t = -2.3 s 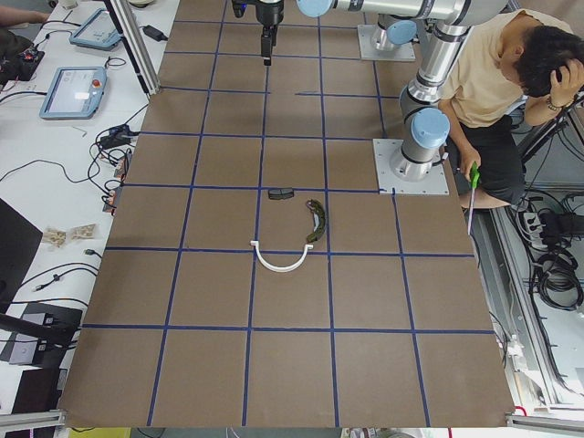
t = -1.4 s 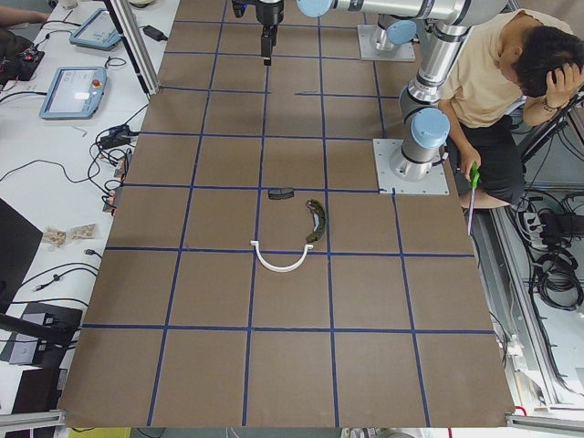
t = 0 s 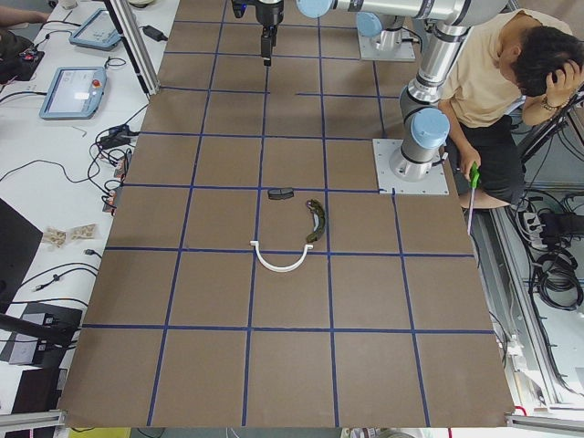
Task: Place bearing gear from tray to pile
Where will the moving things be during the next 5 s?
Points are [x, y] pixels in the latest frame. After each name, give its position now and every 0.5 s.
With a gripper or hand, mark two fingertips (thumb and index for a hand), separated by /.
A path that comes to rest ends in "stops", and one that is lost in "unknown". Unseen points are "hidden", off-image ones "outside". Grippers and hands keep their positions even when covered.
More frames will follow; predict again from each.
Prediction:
hand on the right: [548, 75]/[558, 69] [548, 77]/[559, 70] [548, 79]/[559, 70] [549, 80]/[559, 71] [550, 82]/[559, 73] [551, 83]/[559, 74] [552, 84]/[559, 76] [552, 84]/[559, 78] [553, 85]/[559, 80] [551, 90]/[557, 84] [549, 95]/[555, 88]
robot's right gripper: outside outside outside outside outside outside outside outside outside [280, 9]/[282, 6] [271, 64]/[274, 61]

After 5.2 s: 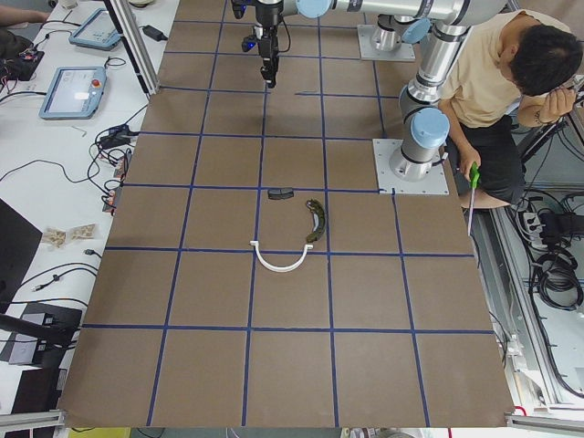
small black bearing gear: [271, 86] [271, 95] [272, 105] [272, 109] [272, 109] [272, 109] [272, 109] [270, 113] [266, 122] [261, 132] [265, 171]
hand on the right: [548, 97]/[554, 90] [537, 112]/[543, 112] [526, 128]/[532, 134] [526, 119]/[533, 121] [535, 89]/[543, 78] [526, 94]/[529, 89] [514, 104]/[510, 107] [507, 109]/[499, 118] outside outside outside
robot's left gripper: [268, 66]/[272, 48] [269, 66]/[273, 48] [265, 72]/[270, 54] [267, 85]/[271, 68] [276, 103]/[278, 88] [274, 112]/[276, 97] [273, 114]/[275, 101] [272, 112]/[273, 106] [265, 117]/[266, 113] [259, 150]/[261, 146] [266, 199]/[269, 194]
robot's right gripper: [271, 89]/[273, 87] [270, 99]/[276, 91] [272, 31]/[277, 20] outside outside outside outside outside outside outside outside

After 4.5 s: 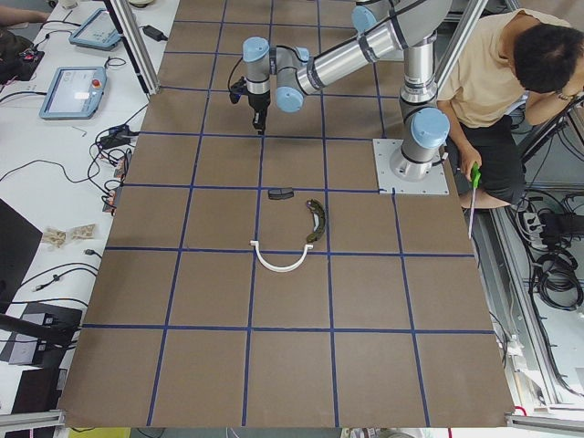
small black bearing gear: [261, 132] [266, 174] [270, 213] stops
hand on the right: outside outside [560, 61]/[563, 49] [517, 118]/[518, 121] [481, 166]/[479, 182] [479, 167]/[479, 183] [477, 168]/[479, 183] [477, 167]/[478, 181] [477, 166]/[478, 180] [490, 156]/[490, 167] [516, 130]/[517, 136]
robot's left gripper: [259, 153]/[261, 149] [267, 201]/[269, 196] [274, 213]/[276, 207] [274, 217]/[278, 204] [273, 219]/[278, 203] [272, 218]/[278, 200] [266, 197]/[273, 178] [265, 164]/[270, 145] [268, 137]/[270, 119] [270, 128]/[271, 110] [268, 122]/[269, 104]
robot's right gripper: outside outside outside outside outside outside outside outside outside [273, 26]/[275, 24] [269, 70]/[270, 69]

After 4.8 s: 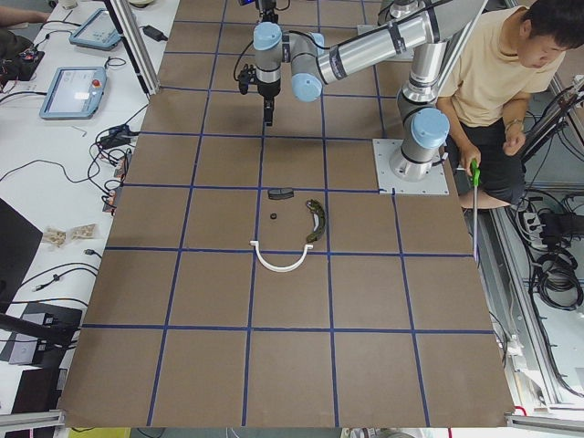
small black bearing gear: hidden hidden hidden hidden [268, 96] [268, 96] [268, 96] [268, 96] [264, 121] [260, 150] [259, 179]
green-handled reacher tool: [475, 210] [474, 204] [472, 199] [471, 198] [471, 197] [471, 196] [479, 214] [489, 236] hidden hidden hidden
hand on the left: [478, 163]/[471, 175] [478, 165]/[470, 176] [477, 166]/[468, 178] [477, 166]/[468, 178] [477, 166]/[468, 178] [476, 165]/[468, 178] [474, 157]/[466, 170] [471, 147]/[463, 159] outside outside outside
hand on the right: [506, 143]/[506, 151] [531, 109]/[536, 111] [556, 75]/[567, 70] [563, 70]/[574, 63] [565, 71]/[576, 64] [564, 64]/[575, 57] [537, 79]/[544, 77] [503, 100]/[504, 105] outside outside outside
robot's left gripper: [269, 124]/[270, 106] [269, 123]/[270, 105] [270, 119]/[270, 101] [267, 102]/[269, 85] [260, 98]/[267, 83] [263, 100]/[270, 87] [265, 99]/[269, 92] [267, 98]/[268, 96] [262, 106]/[263, 103] [258, 143]/[259, 140] [259, 188]/[261, 185]
robot's right gripper: [270, 56]/[271, 55] [262, 73]/[267, 69] [250, 24]/[259, 19] outside outside outside outside stops

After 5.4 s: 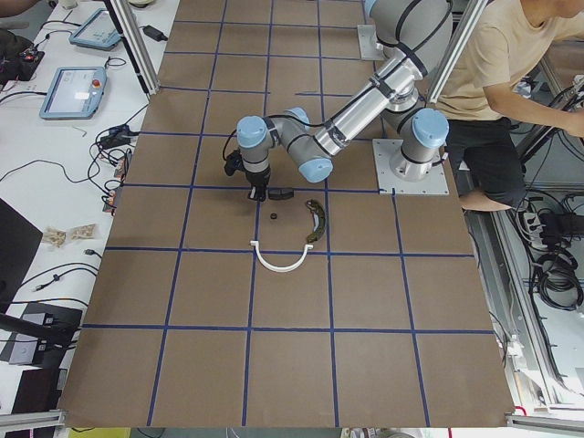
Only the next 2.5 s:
robot's left gripper: [262, 200]/[263, 197] [266, 204]/[269, 195] [257, 164]/[265, 144] [252, 73]/[260, 57] [261, 60]/[268, 44] [269, 74]/[271, 56]

